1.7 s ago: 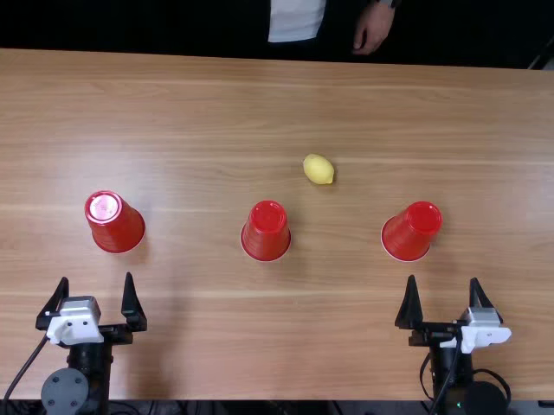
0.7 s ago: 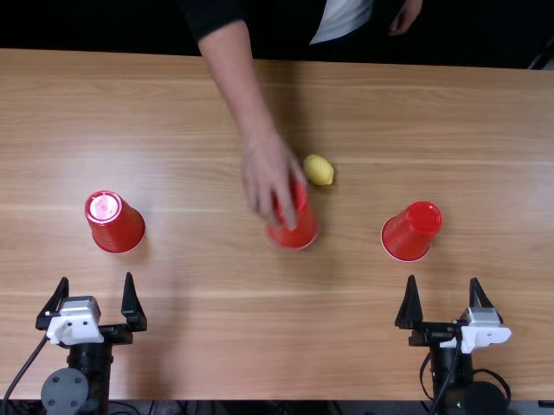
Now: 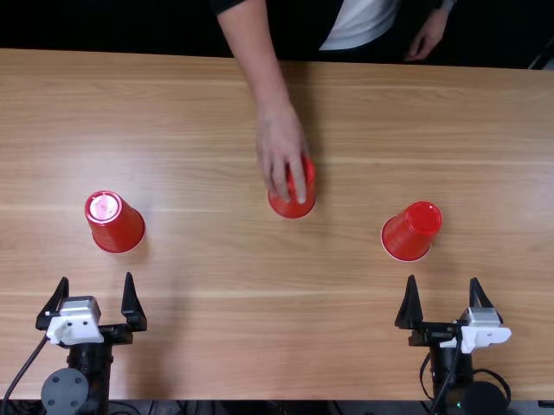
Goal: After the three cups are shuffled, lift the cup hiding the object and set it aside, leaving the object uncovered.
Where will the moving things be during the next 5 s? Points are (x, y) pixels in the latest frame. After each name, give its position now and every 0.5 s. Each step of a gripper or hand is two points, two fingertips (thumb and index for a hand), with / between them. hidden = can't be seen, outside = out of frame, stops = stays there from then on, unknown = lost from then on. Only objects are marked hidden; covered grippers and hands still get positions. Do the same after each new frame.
red plastic cup: (292, 187) (265, 223) (263, 226) (252, 216) (183, 205) (143, 214) (137, 217) (139, 215) (205, 199) (262, 216) (269, 233)
red plastic cup: (115, 222) (115, 222) (115, 222) (134, 237) (226, 255) (264, 240) (267, 235) (266, 238) (200, 249) (131, 229) (126, 221)
hand on the left: (309, 161)/(302, 202) (290, 183)/(261, 230) (196, 171)/(173, 214) (143, 175)/(131, 217) (222, 203)/(229, 236) (258, 187)/(271, 215) (218, 170)/(226, 202) (152, 159)/(150, 198) (201, 140)/(207, 177) (261, 156)/(273, 193) (255, 140)/(261, 173)
hand on the right: (410, 54)/(405, 61) (377, 37)/(382, 43) (308, 115)/(312, 140) (251, 162)/(250, 201) (182, 157)/(172, 189) (131, 172)/(131, 190) (172, 179)/(174, 201) (252, 181)/(250, 217) (195, 185)/(195, 232) (120, 159)/(122, 216) (177, 121)/(178, 171)

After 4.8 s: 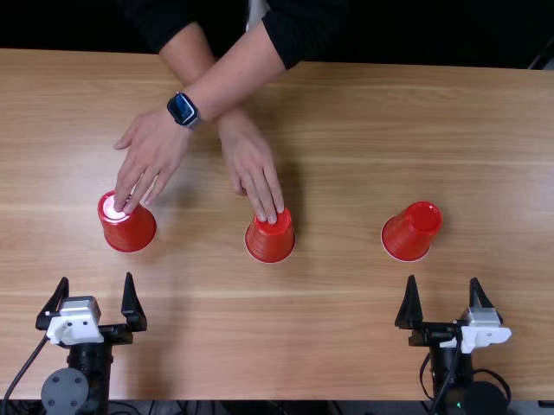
hand on the left: (271, 173)/(281, 212) (232, 91)/(230, 115) (205, 21)/(193, 31) (248, 26)/(240, 33) (245, 26)/(237, 32) (238, 22)/(231, 28) (231, 24)/(225, 31) (227, 33)/(221, 39) (222, 38)/(217, 44) stops
hand on the right: (115, 147)/(117, 210) (270, 81)/(269, 113) (407, 27)/(405, 32) (425, 42)/(422, 47) (417, 37)/(413, 41) (413, 40)/(410, 45) (407, 44)/(404, 49) (400, 47)/(398, 53) (395, 50)/(392, 56) stops
robot's left gripper: (69, 277)/(129, 273) (69, 277)/(129, 273) (69, 277)/(129, 273) (69, 277)/(129, 273) (69, 277)/(129, 274) (41, 270)/(113, 270) (17, 264)/(97, 266) (17, 284)/(96, 282) (23, 290)/(100, 286) (30, 295)/(105, 291) (36, 280)/(109, 275)
robot's right gripper: (412, 275)/(472, 276) (412, 275)/(472, 276) (412, 275)/(472, 276) (412, 275)/(472, 276) (413, 275)/(474, 276) (438, 271)/(511, 271) (441, 270)/(515, 267) (433, 289)/(503, 283) (425, 285)/(491, 280) (389, 247)/(452, 234) (319, 226)/(374, 199)

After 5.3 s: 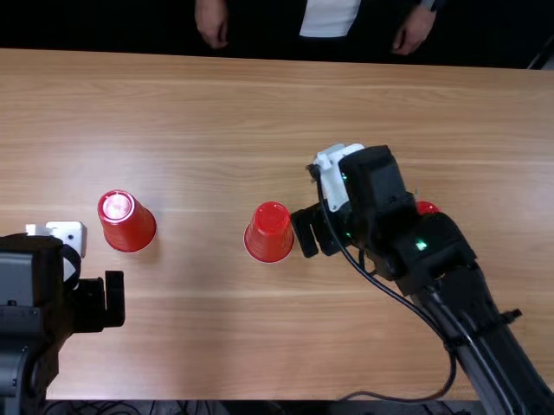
red plastic cup: (269, 233) (269, 233) (269, 233) (269, 233) (269, 233) (267, 234) (283, 239) (303, 246) (324, 252) (331, 285) (332, 295)
robot's left gripper: (41, 280)/(113, 277) (45, 278)/(116, 275) (45, 278)/(116, 276) (45, 278)/(116, 276) (45, 281)/(116, 279) (44, 285)/(116, 283) (45, 285)/(116, 282) (45, 285)/(116, 282) (50, 284)/(121, 284) stops
robot's right gripper: (290, 219)/(342, 190) (251, 213)/(298, 183) (248, 221)/(293, 192) (246, 226)/(290, 198) (241, 235)/(284, 206) (247, 236)/(280, 214) (251, 233)/(277, 215) (264, 211)/(294, 191) (316, 259)/(348, 241) (325, 297)/(354, 280) (319, 299)/(359, 277)

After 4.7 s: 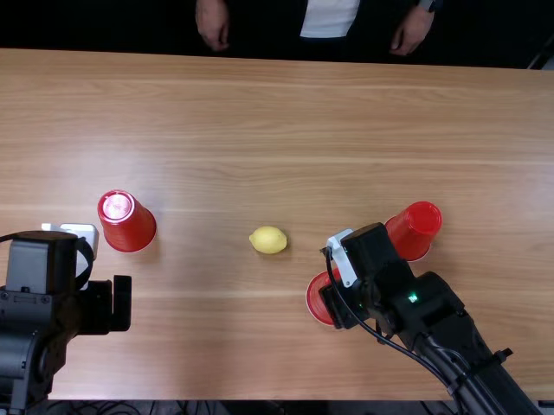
robot's left gripper: (50, 287)/(121, 287) (50, 287)/(121, 286) (50, 287)/(121, 286) (42, 293)/(115, 292) (44, 326)/(114, 322) (51, 333)/(116, 325) (52, 310)/(117, 303) (59, 277)/(122, 272) (75, 276)/(135, 276) stops
robot's right gripper: (323, 297)/(355, 279) (317, 295)/(359, 271) (356, 273)/(411, 253) (420, 288)/(487, 284) (429, 331)/(496, 332) (423, 351)/(488, 352) (434, 321)/(503, 323) (437, 279)/(506, 282) (419, 274)/(481, 277) stops

